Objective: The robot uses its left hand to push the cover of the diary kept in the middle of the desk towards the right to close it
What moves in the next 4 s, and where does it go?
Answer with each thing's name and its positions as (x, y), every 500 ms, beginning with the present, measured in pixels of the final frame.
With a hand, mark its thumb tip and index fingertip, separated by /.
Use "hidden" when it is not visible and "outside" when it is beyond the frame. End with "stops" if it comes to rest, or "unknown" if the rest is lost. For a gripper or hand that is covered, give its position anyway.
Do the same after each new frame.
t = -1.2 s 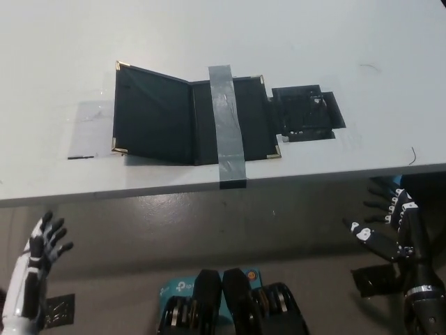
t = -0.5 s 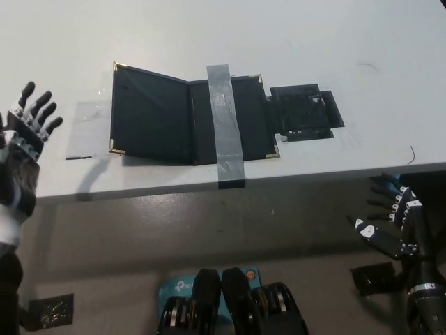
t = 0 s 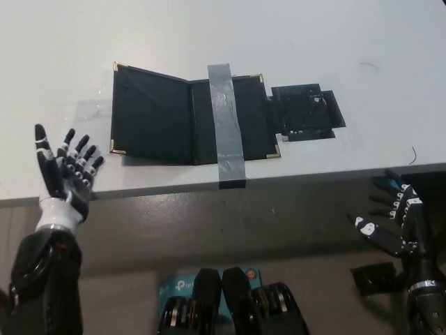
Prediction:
black diary with gold corners: (194, 118) (196, 118) (210, 114) (227, 114) (235, 119) stops
left robot hand: (39, 126)/(72, 130) (66, 116)/(102, 123) (119, 101)/(148, 110) (213, 120)/(214, 115) (287, 162)/(263, 135) (288, 189)/(264, 144) (200, 203)/(183, 154) (65, 221)/(64, 194) (19, 245)/(31, 233)
right robot hand: (348, 215)/(386, 170) (349, 209)/(386, 165) (348, 206)/(383, 163) (347, 208)/(382, 165) (346, 211)/(381, 168) (346, 212)/(380, 170) (345, 212)/(380, 170) (345, 211)/(379, 169) (345, 209)/(379, 166)

